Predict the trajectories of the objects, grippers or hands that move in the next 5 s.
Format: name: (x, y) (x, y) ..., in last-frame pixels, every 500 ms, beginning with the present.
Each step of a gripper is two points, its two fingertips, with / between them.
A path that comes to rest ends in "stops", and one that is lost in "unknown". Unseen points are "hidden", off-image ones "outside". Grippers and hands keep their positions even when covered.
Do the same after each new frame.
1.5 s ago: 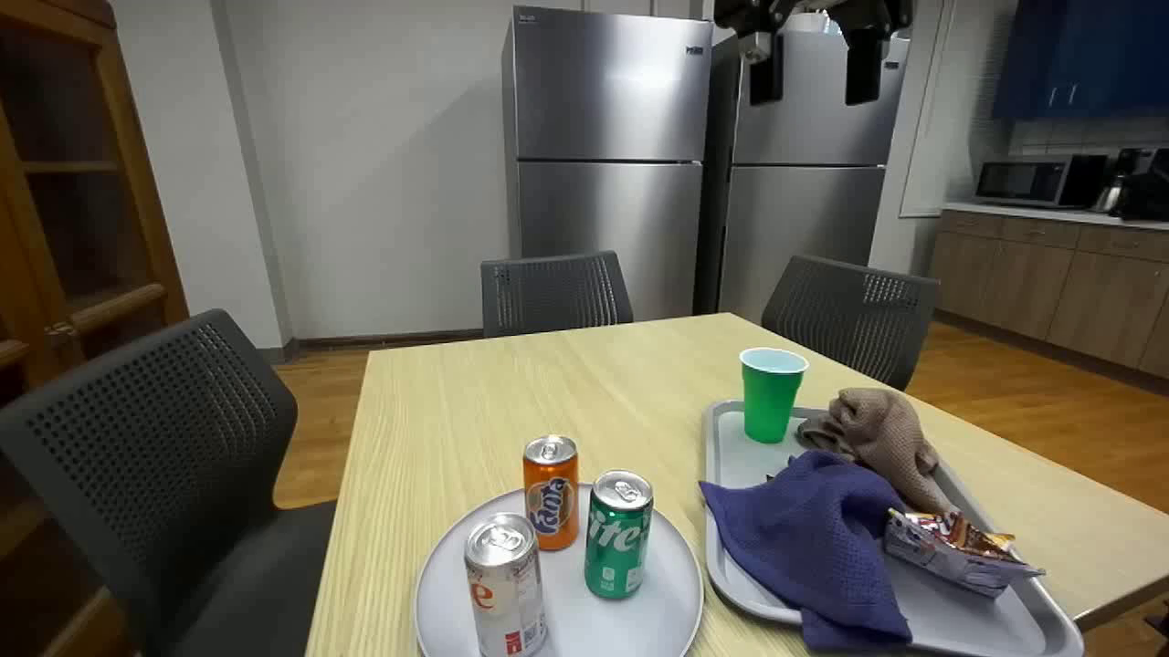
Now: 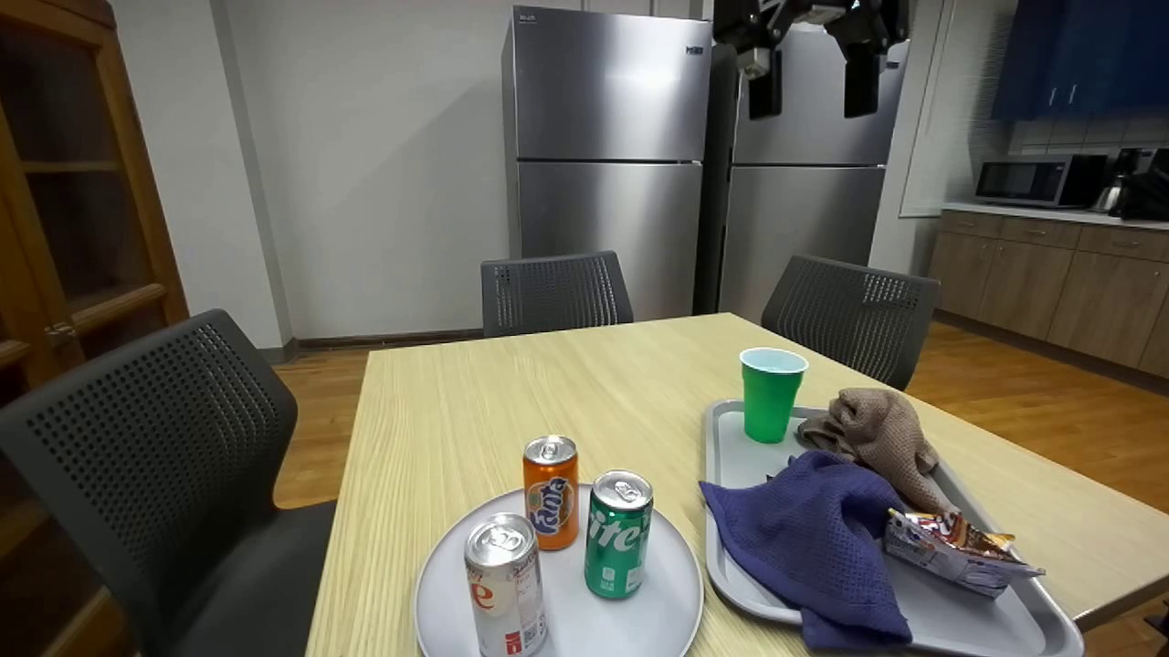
gripper: (852, 115)/(770, 117) (836, 159)/(753, 167) (828, 197)/(743, 212) (858, 230)/(770, 251) (895, 272)/(800, 292) (909, 312)/(811, 328) (902, 351)/(803, 358) (892, 387)/(792, 385) (889, 426)/(790, 416) (895, 473)/(795, 457) (907, 519)/(805, 500)

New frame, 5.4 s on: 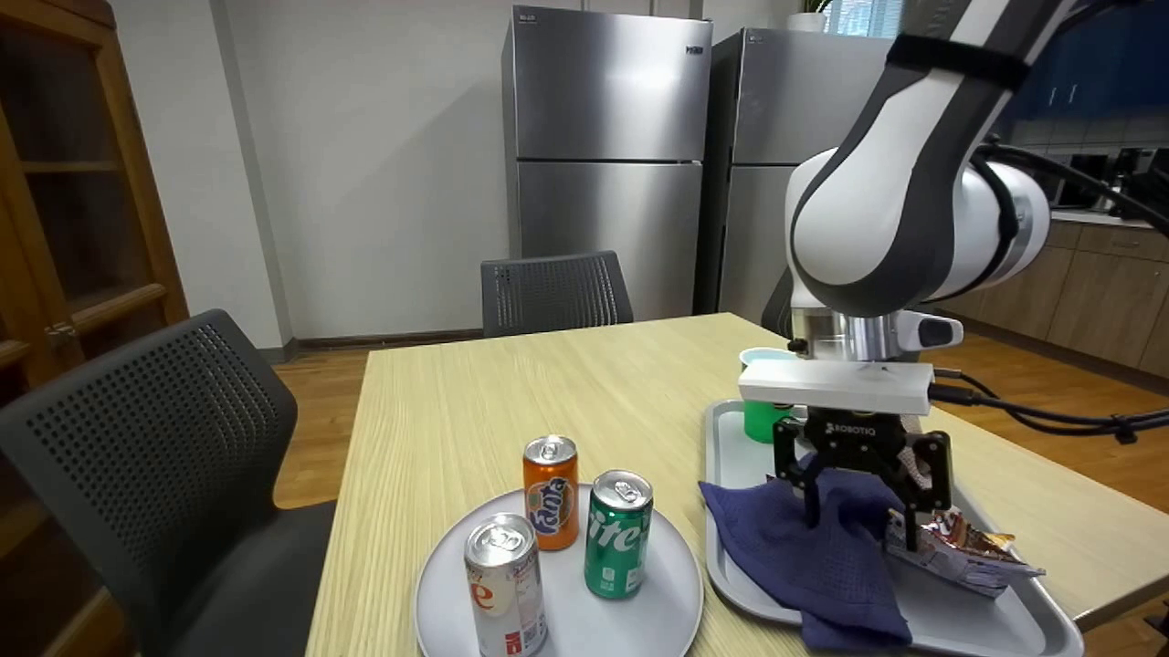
dark blue cloth: (813, 546) (816, 549) (815, 514) (779, 450) (727, 402) (687, 387) (650, 376) (613, 366) (615, 383) (620, 402) (625, 422)
gripper: (912, 544)/(817, 524) (877, 535)/(842, 527) (836, 469)/(834, 468) (789, 386)/(787, 386) (729, 335)/(727, 335) (677, 302)/(674, 302) (635, 290)/(633, 290) (604, 292)/(602, 292) (611, 323)/(609, 323) (627, 356)/(625, 356) (646, 373)/(644, 373)

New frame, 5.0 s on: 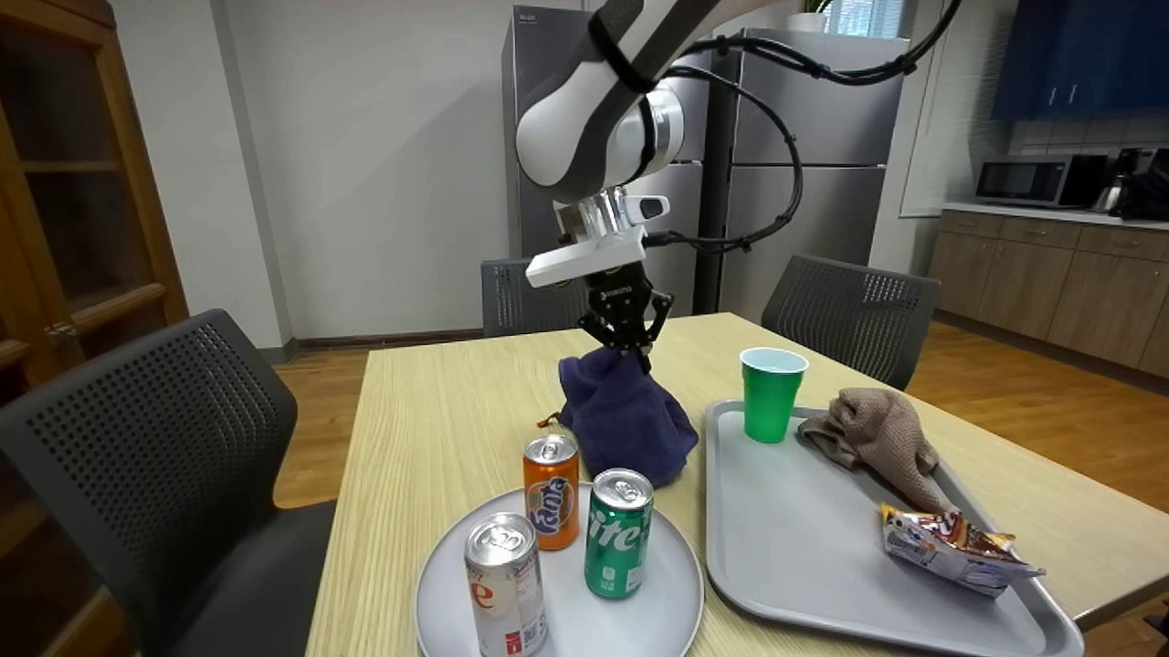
gripper: (646, 373)/(644, 373) (653, 388)/(644, 390) (668, 359)/(624, 371) (680, 305)/(616, 320) (714, 281)/(647, 294) (744, 298)/(677, 306) (759, 311)/(693, 311) (765, 314)/(700, 313) (764, 315)/(699, 315) (760, 322)/(696, 320) (770, 336)/(708, 334)

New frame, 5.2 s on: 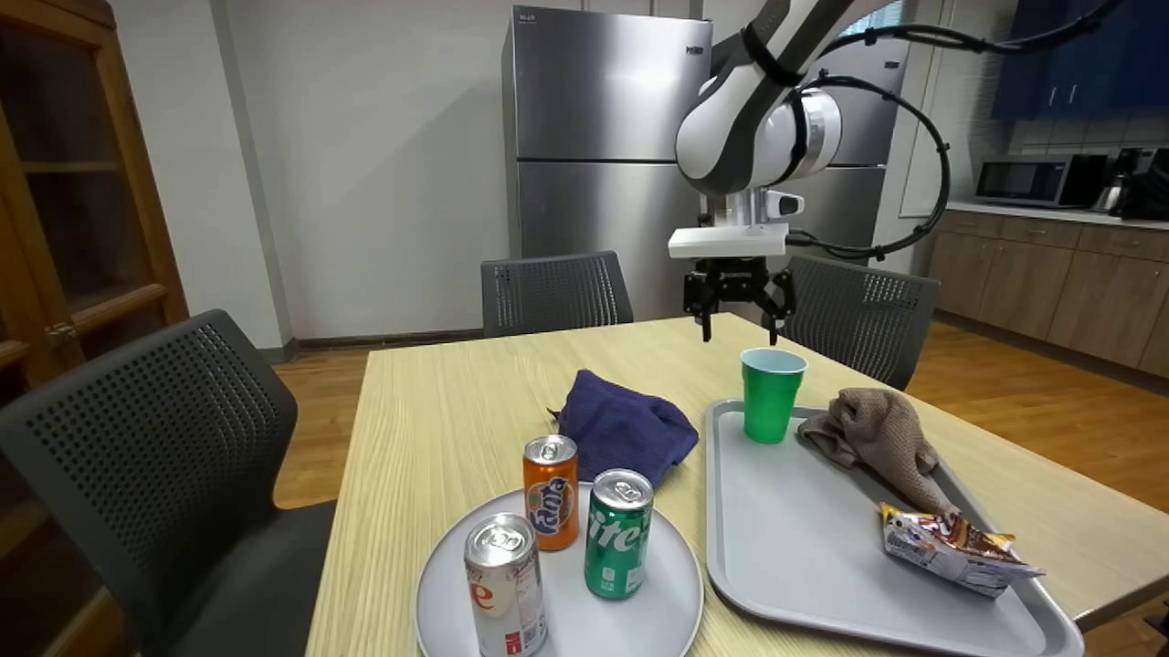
green plastic cup: (771, 392) (771, 392) (768, 391) (759, 385) (740, 359) (719, 350) (699, 349) (689, 360) stops
gripper: (772, 343)/(710, 342) (766, 363)/(709, 362) (749, 369)/(727, 368) (739, 364)/(736, 363) (720, 336)/(717, 336) (701, 317)/(698, 317) (680, 327)/(677, 327) (671, 341)/(668, 341) (674, 334)/(653, 333) (683, 299)/(635, 296) (697, 280)/(647, 276)

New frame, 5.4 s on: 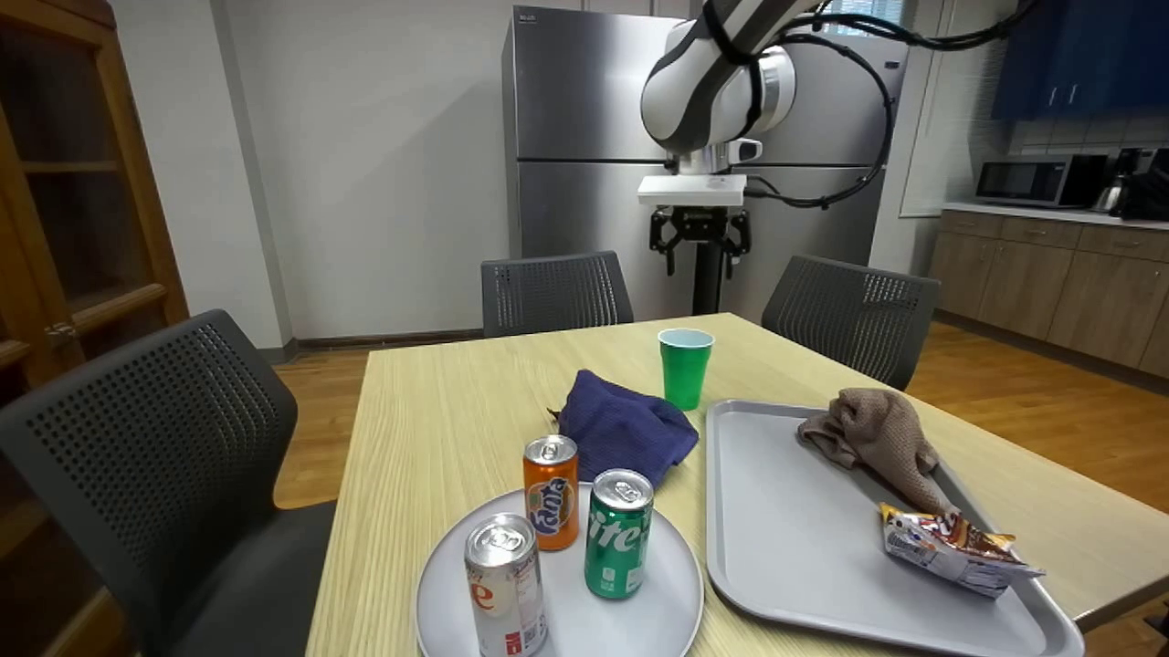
brown cloth: (877, 442) (877, 442) (877, 442) (877, 442) (877, 442) (877, 442) (876, 442) (875, 443) (871, 442) (858, 425) (845, 401)
gripper: (728, 277)/(673, 275) (782, 284)/(722, 290) (821, 309)/(757, 317) (858, 347)/(792, 358) (894, 377)/(826, 389) (928, 405)/(857, 417) (919, 421)/(850, 432) (896, 415)/(830, 424) (872, 420)/(841, 424) (855, 402)/(847, 403) (841, 362)/(833, 364)

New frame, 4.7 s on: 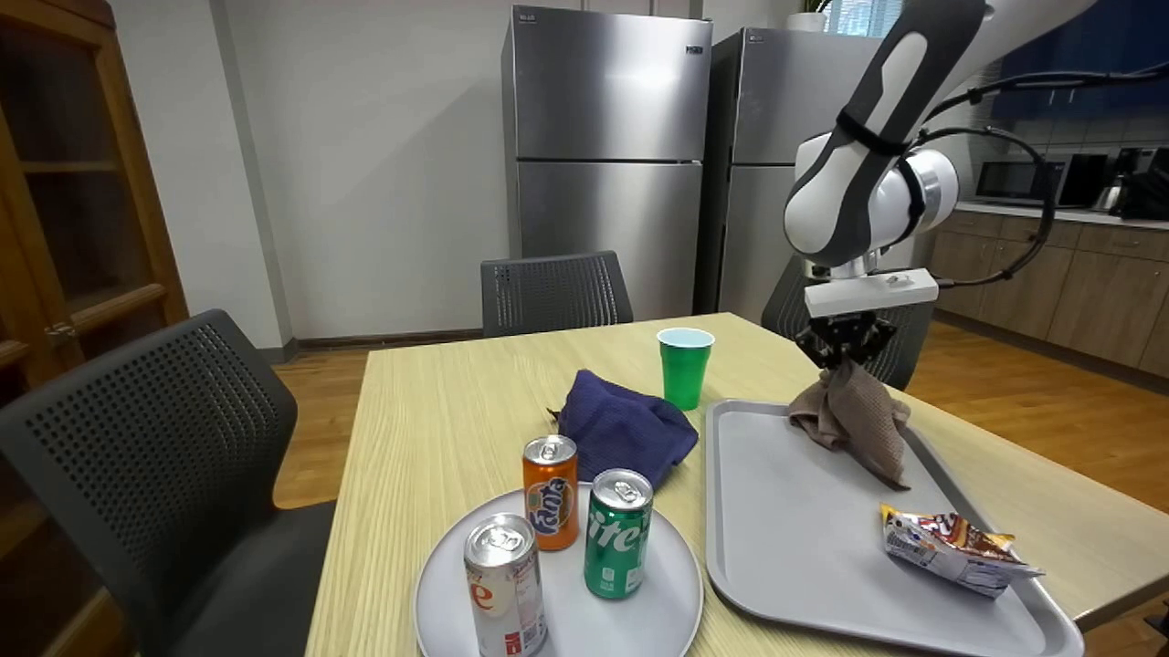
brown cloth: (853, 418) (841, 392) (828, 366) (817, 344) (809, 339) (800, 353) (798, 369) stops
gripper: (851, 387)/(843, 388) (836, 352)/(828, 353) (821, 324)/(814, 325) (812, 313)/(805, 314) (808, 310)/(801, 311) (800, 326)/(793, 327) (800, 349)/(794, 351) (811, 350)/(788, 354) (815, 327)/(766, 336) (799, 308)/(749, 316) (795, 293)/(743, 298)

